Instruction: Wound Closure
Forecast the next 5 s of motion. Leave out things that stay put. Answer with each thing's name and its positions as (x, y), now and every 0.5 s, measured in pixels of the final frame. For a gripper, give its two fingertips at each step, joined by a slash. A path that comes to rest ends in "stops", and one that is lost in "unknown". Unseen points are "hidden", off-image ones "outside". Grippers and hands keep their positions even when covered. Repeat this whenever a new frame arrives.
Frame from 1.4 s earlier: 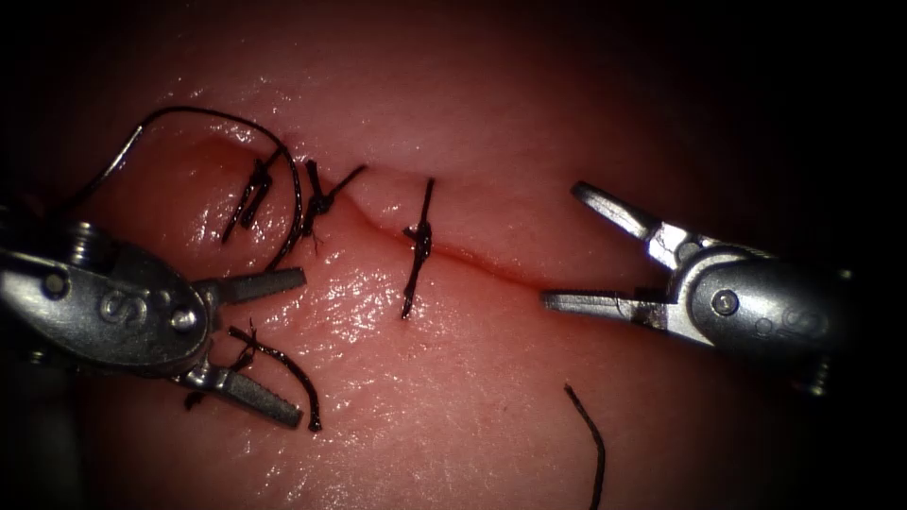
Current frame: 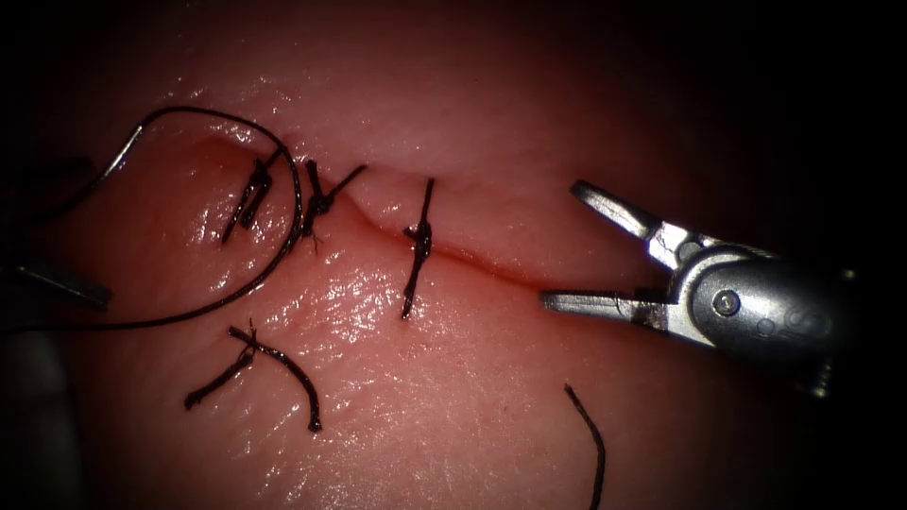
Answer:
curved suture needle: (71, 193) (71, 193) (75, 198) (75, 197) (68, 181) (96, 153) (265, 109) (346, 119) (427, 128) (408, 169) (402, 200)
black suture thread: (206, 244) (206, 244) (208, 247) (211, 246) (213, 239) (238, 235) (312, 234) (357, 259) (402, 285) (402, 300) (402, 309)
left gripper: (91, 167)/(108, 299) (78, 144)/(101, 255) (89, 166)/(111, 254) (98, 185)/(113, 243) (95, 180)/(98, 204) (146, 152)/(153, 183) (336, 119)/(346, 152) (419, 132)/(430, 166) (502, 145)/(513, 180) (507, 186)/(523, 222) (500, 216)/(517, 253)
right gripper: (574, 187)/(540, 299) (568, 191)/(534, 304) (563, 194)/(529, 307) (560, 197)/(526, 310) (561, 198)/(527, 312) (564, 203)/(526, 324) (614, 203)/(556, 337) (629, 200)/(567, 317) (645, 197)/(579, 296) (598, 217)/(527, 295) (605, 195)/(535, 258)

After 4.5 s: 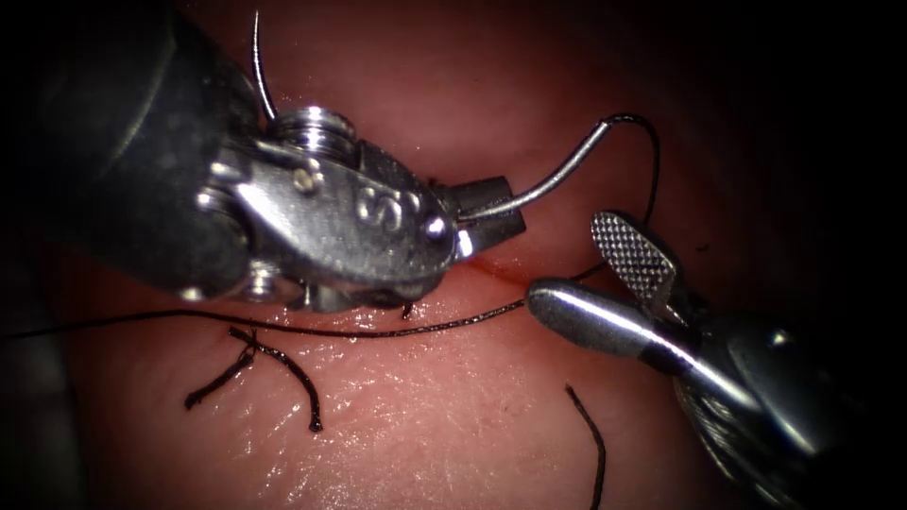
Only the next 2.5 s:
curved suture needle: (408, 169) (402, 200) (412, 220) (415, 226) (422, 253) (422, 264)
left gripper: (507, 186)/(523, 222) (500, 216)/(517, 253) (512, 236)/(529, 276) (515, 237)/(532, 279) (494, 239)/(521, 314) (452, 217)/(500, 358)
right gripper: (598, 217)/(527, 295) (605, 195)/(535, 258) (591, 187)/(535, 227) (564, 196)/(531, 216) (582, 192)/(557, 209) (582, 194)/(557, 211)

